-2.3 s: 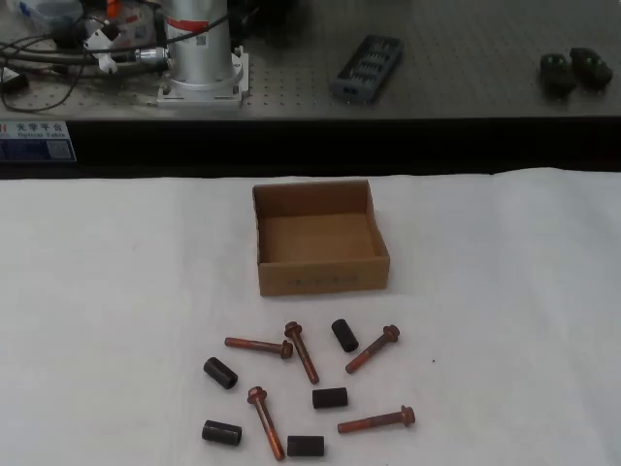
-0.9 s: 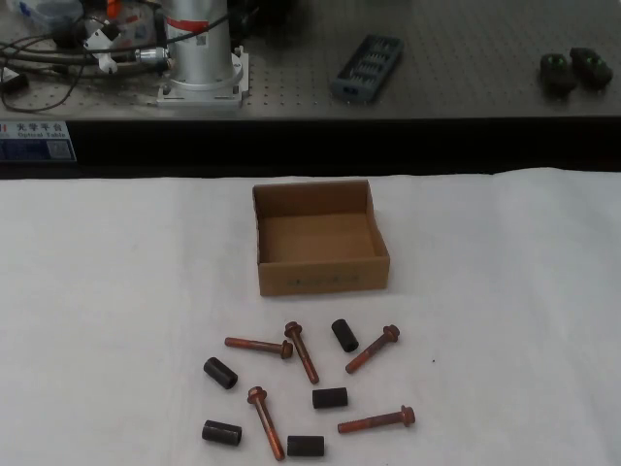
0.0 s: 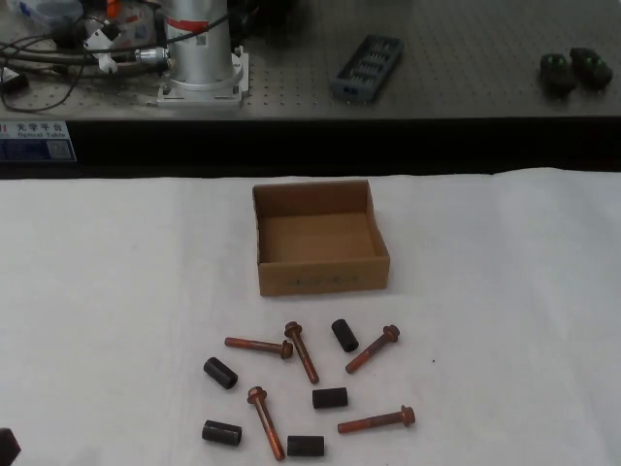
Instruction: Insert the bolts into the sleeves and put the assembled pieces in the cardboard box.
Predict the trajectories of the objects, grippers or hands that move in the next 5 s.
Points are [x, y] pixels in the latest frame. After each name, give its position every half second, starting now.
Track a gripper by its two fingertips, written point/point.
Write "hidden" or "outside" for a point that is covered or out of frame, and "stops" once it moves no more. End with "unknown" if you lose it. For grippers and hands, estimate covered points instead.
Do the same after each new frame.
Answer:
black sleeve: [221, 433] [221, 433] [221, 433] [221, 433] [221, 433] [221, 433] [221, 433] hidden [229, 296] [149, 379] [134, 389]
robot's left gripper: outside [29, 384]/[30, 385] [197, 382]/[197, 383] [235, 375]/[236, 383] [241, 397]/[237, 442] [246, 410]/[240, 449] [249, 410]/[246, 428] [254, 332]/[261, 348] [242, 263]/[256, 276] [147, 354]/[164, 367] [125, 370]/[141, 383]
robot's right gripper: outside outside outside outside outside outside outside [619, 255]/outside [469, 270]/[472, 270] [315, 278]/[318, 277] [267, 338]/[289, 328]

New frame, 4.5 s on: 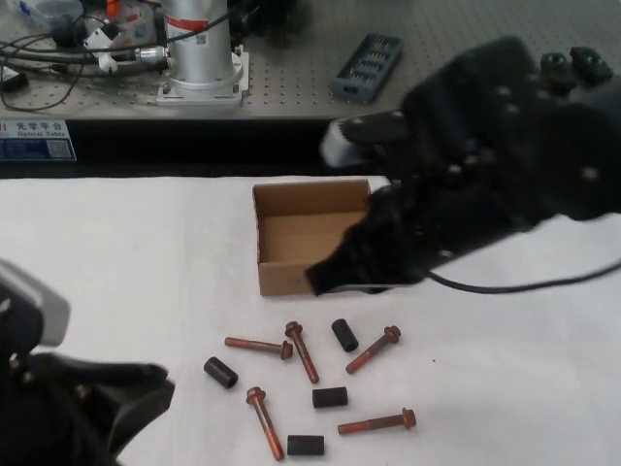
black sleeve: [149, 379] [134, 389] [136, 400] [138, 410] [137, 412] [145, 416] [195, 406] [286, 421] [348, 405] [363, 395] [364, 395]
copper bolt: [265, 421] [265, 421] [265, 421] [265, 421] [267, 423] [269, 383] [306, 355] [353, 319] [373, 297] [385, 310] [368, 320]
robot's left gripper: [147, 354]/[164, 367] [125, 370]/[141, 383] [136, 405]/[151, 420] [125, 393]/[140, 409] [125, 395]/[140, 411] [113, 384]/[129, 398] [172, 392]/[185, 410] [263, 386]/[272, 407] [346, 412]/[354, 438] [354, 381]/[361, 408] [354, 381]/[361, 408]
robot's right gripper: [315, 278]/[318, 277] [267, 338]/[289, 328] [261, 401]/[285, 385] [250, 417]/[273, 401] [250, 413]/[262, 405] [244, 362]/[255, 356] [297, 328]/[308, 321] [352, 283]/[363, 273] [364, 251]/[374, 238] [394, 277]/[402, 263] [354, 287]/[362, 273]

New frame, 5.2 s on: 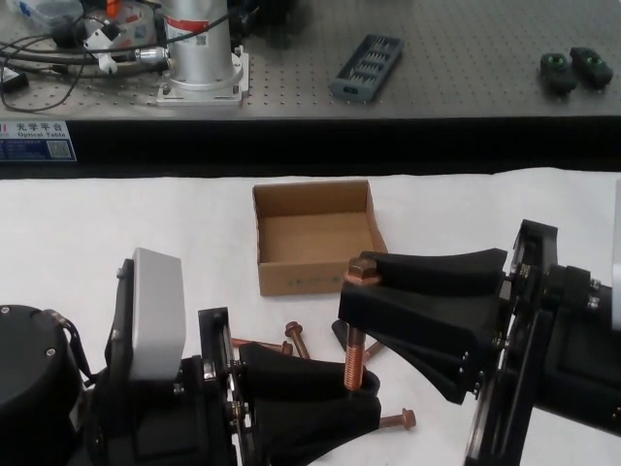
black sleeve: [364, 395] [364, 395] [365, 396] [362, 382] [361, 375] [361, 375] [359, 374] [348, 332] [335, 253] [322, 174] [307, 142]
copper bolt: [358, 322] [359, 321] [379, 319] [381, 313] [379, 304] [373, 300] [360, 330] [346, 342] [333, 264] [319, 187] [305, 156]
robot's left gripper: [354, 381]/[361, 408] [354, 381]/[361, 408] [353, 378]/[360, 405] [351, 371]/[358, 397] [349, 363]/[358, 389] [349, 363]/[358, 389] [348, 368]/[356, 394] [334, 317]/[345, 339] [300, 167]/[315, 174] [321, 114]/[336, 115] [316, 122]/[330, 122]
robot's right gripper: [353, 287]/[361, 272] [354, 287]/[362, 272] [375, 288]/[383, 274] [378, 282]/[386, 269] [380, 268]/[388, 255] [361, 272]/[369, 259] [339, 357]/[358, 316] [351, 328]/[373, 292] [497, 266]/[501, 263] [507, 293]/[510, 290] [507, 293]/[510, 291]

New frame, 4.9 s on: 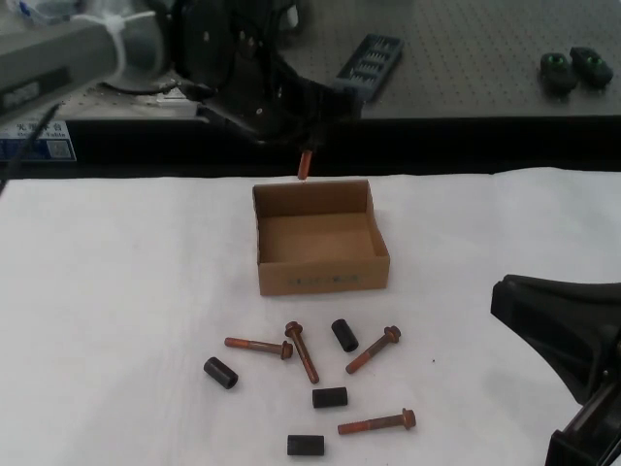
black sleeve: [312, 129] [287, 193] [273, 209] [282, 234] [289, 240] stops
copper bolt: [310, 144] [286, 205] [272, 219] [280, 245] [288, 249] stops
robot's left gripper: [319, 114]/[333, 114] [298, 175]/[311, 173] [283, 190]/[296, 189] [294, 215]/[307, 214] [296, 211]/[317, 209] [295, 144]/[313, 148] [243, 201]/[255, 216] [201, 330]/[203, 354] [227, 329]/[221, 353] [234, 333]/[227, 356] [233, 341]/[226, 364]
robot's right gripper: [507, 293]/[510, 291] [506, 313]/[509, 311] [506, 313]/[509, 311] [506, 313]/[509, 311] [506, 314]/[509, 312] [496, 319]/[498, 316] [491, 253]/[494, 251] [526, 278]/[528, 277] [520, 282]/[522, 281] stops

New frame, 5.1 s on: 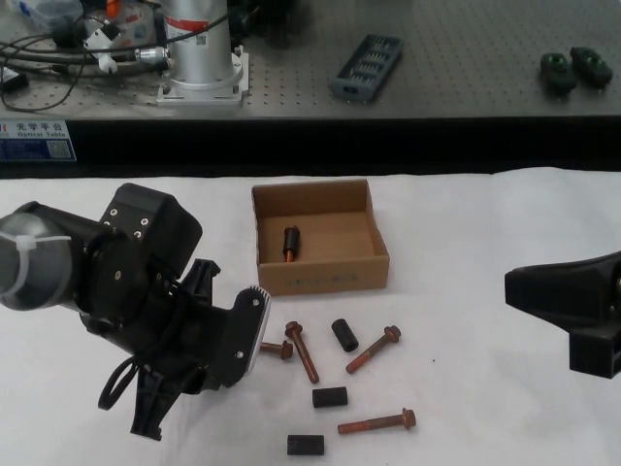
black sleeve: hidden hidden hidden [237, 323] [208, 369] [198, 377] [197, 375] [197, 375] [197, 375] [214, 383] [257, 405]
copper bolt: [302, 350] [302, 350] [302, 350] [302, 350] [302, 350] [302, 350] [302, 350] [302, 350] [303, 350] [321, 321] [359, 278]
robot's left gripper: [233, 345]/[226, 368] [235, 352]/[230, 368] [250, 330]/[253, 346] [255, 258]/[264, 272] [204, 353]/[215, 368] [182, 357]/[194, 374] [180, 366]/[191, 385] [180, 366]/[191, 385] [180, 366]/[191, 385] [184, 373]/[195, 391] [238, 398]/[245, 421]
robot's right gripper: [520, 284]/[522, 283] [520, 284]/[522, 283] [512, 282]/[515, 281] [412, 223]/[414, 222] [344, 241]/[346, 241] [280, 292]/[303, 286] [285, 322]/[306, 314] [286, 336]/[307, 328] [294, 337]/[303, 333] [293, 262]/[303, 259] [353, 227]/[365, 222]

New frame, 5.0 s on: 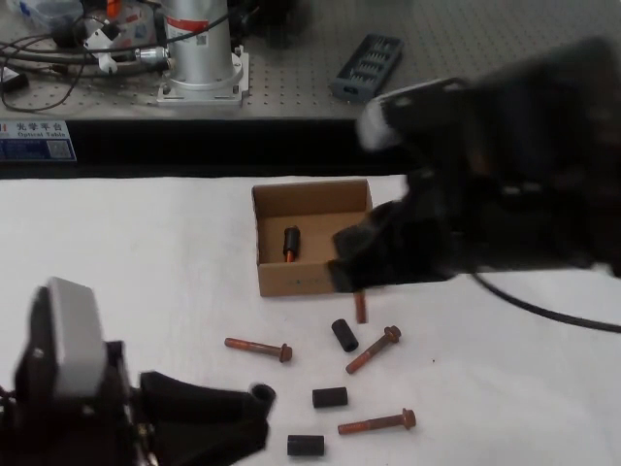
black sleeve: [257, 405] [363, 432] [400, 390] [402, 382] [403, 374] [405, 368] [405, 368] [405, 368] [402, 354] [385, 311] [369, 288]
copper bolt: [359, 278] [456, 235] [440, 295] [434, 297] [428, 299] [421, 298] [413, 288] [408, 292] [407, 295] [383, 325] [368, 302]
robot's left gripper: [238, 398]/[245, 421] [341, 438]/[348, 464] [389, 390]/[398, 416] [390, 381]/[399, 407] [392, 371]/[401, 397] [392, 371]/[401, 397] [392, 371]/[401, 397] [392, 371]/[401, 397] [385, 347]/[395, 372] [373, 311]/[385, 334] [339, 262]/[353, 278]
robot's right gripper: [353, 227]/[365, 222] [459, 190]/[471, 184] [437, 245]/[444, 235] [425, 257]/[431, 245] [392, 233]/[398, 219] [421, 249]/[428, 234] [417, 248]/[424, 232] [405, 242]/[411, 227] [402, 256]/[409, 240] [394, 331]/[408, 287] [456, 229]/[482, 202]

